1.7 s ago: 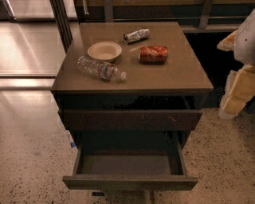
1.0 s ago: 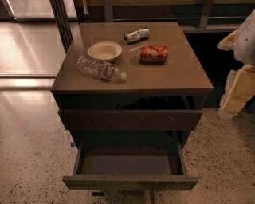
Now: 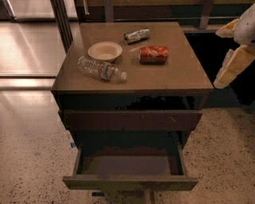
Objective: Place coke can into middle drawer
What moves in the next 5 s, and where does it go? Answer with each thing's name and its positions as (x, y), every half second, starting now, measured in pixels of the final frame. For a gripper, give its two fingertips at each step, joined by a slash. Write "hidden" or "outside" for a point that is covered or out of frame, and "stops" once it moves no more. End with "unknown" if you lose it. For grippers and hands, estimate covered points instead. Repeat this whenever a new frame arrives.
robot gripper: (218, 85)/(217, 33) (206, 77)/(204, 31) (194, 68)/(191, 30) (181, 67)/(179, 31) (168, 68)/(169, 33) (166, 69)/(167, 33) (164, 70)/(166, 34) (160, 71)/(162, 36) (156, 70)/(157, 41) (154, 65)/(154, 47) (153, 64)/(152, 50)

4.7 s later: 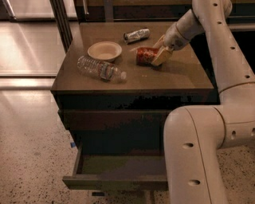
red coke can: (151, 56) (150, 57) (150, 57) (150, 58) (155, 58) (163, 53) (176, 35) (188, 18) (188, 23) (187, 33) (186, 52)
robot gripper: (153, 64)/(153, 49) (153, 64)/(152, 50) (153, 64)/(152, 50) (153, 65)/(152, 51) (158, 65)/(158, 53) (164, 61)/(167, 48) (176, 47)/(181, 30) (186, 34)/(194, 14) (185, 39)/(194, 18) (183, 49)/(193, 30) (181, 67)/(192, 50)

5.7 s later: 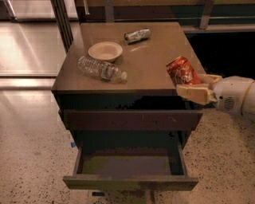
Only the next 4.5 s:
red coke can: (185, 76) (180, 98) (175, 119) (172, 142) (169, 155) (164, 156) (158, 156) (158, 157) (157, 158) (155, 159)
robot gripper: (178, 90)/(190, 78) (174, 110)/(186, 99) (169, 131)/(182, 120) (167, 152)/(178, 143) (164, 165)/(175, 158) (159, 165)/(169, 159) (154, 164)/(163, 157) (154, 164)/(164, 158) (152, 165)/(164, 158) (149, 166)/(163, 157)

